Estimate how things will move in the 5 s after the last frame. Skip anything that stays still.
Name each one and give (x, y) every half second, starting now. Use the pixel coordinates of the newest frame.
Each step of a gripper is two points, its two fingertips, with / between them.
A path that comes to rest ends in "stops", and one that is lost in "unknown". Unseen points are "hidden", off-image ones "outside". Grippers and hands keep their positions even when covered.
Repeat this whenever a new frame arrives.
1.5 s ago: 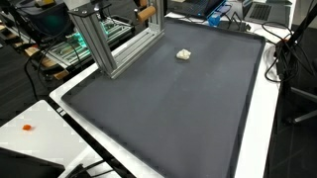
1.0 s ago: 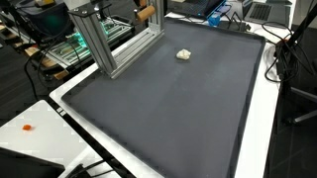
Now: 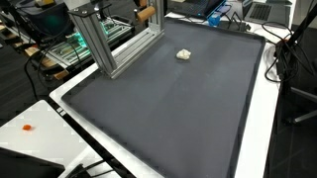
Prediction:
wooden roller: (145, 9) (145, 9) (145, 9) (145, 9) (145, 9) (159, 10) (173, 13) (179, 28) (184, 40) (186, 45) (185, 47)
black robot gripper: outside outside outside outside outside outside outside outside (180, 21)/(185, 16) (181, 26)/(186, 22) (180, 30)/(186, 25)

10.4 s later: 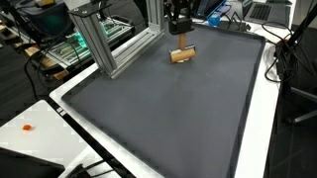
wooden roller: (182, 48) (178, 42) (175, 41) (182, 45) (185, 49) (185, 50) (184, 48) (182, 45) (178, 42) (177, 41) (175, 41)
black robot gripper: (176, 31)/(187, 27) (173, 25)/(184, 22) (172, 24)/(182, 21) (176, 27)/(187, 24) (179, 30)/(190, 27) (179, 32)/(190, 29) (178, 30)/(189, 26) (176, 27)/(187, 24) (174, 24)/(185, 21) stops

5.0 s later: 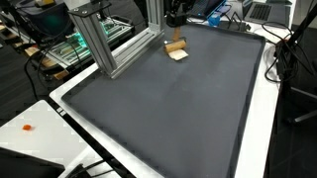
wooden roller: (175, 41) (181, 45) (185, 48) (183, 47) (180, 45) (176, 42) (169, 40) (169, 34) (170, 29) (172, 23) (164, 13)
black robot gripper: (172, 23)/(182, 20) (176, 26)/(186, 23) (178, 30)/(189, 26) (177, 28)/(187, 25) (175, 27)/(185, 24) (172, 26)/(181, 22) (166, 24)/(175, 20) (166, 17)/(175, 14) (166, 10)/(175, 7) (166, 2)/(175, 0) outside

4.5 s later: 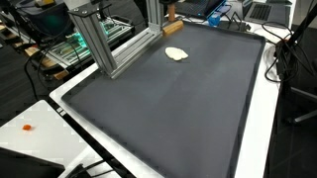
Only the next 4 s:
wooden roller: (172, 22) (164, 13) (156, 3) (148, 3) (147, 6) (146, 9) stops

